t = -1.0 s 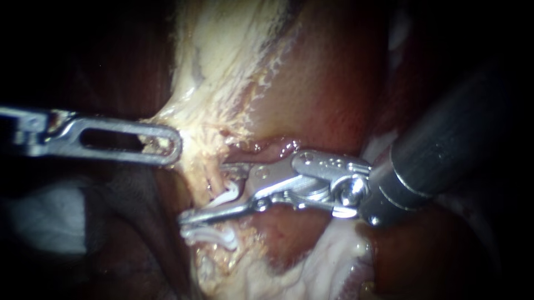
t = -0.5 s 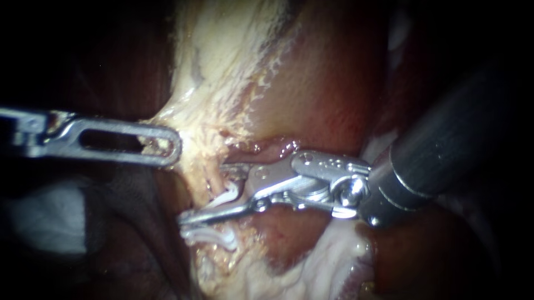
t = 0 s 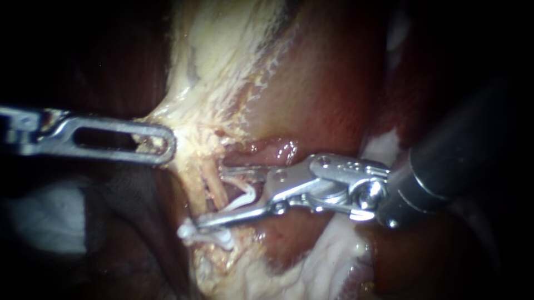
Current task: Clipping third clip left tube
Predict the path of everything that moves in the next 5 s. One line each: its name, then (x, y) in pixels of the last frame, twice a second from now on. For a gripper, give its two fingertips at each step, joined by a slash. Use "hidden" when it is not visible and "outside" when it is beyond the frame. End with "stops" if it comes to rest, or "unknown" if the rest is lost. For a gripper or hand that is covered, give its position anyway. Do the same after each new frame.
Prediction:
white surgical clip: (228, 195) (267, 197) (253, 203) (239, 208) (229, 211) (218, 213) (208, 223) (193, 234) (174, 225) (177, 202) (181, 194)
right gripper: (202, 177)/(196, 223) (234, 182)/(234, 225) (219, 189)/(220, 232) (205, 195)/(205, 238) (198, 196)/(196, 241) (191, 196)/(186, 244) (179, 207)/(177, 256) (158, 223)/(163, 270) (140, 214)/(143, 257) (145, 196)/(146, 219) (150, 190)/(149, 204)

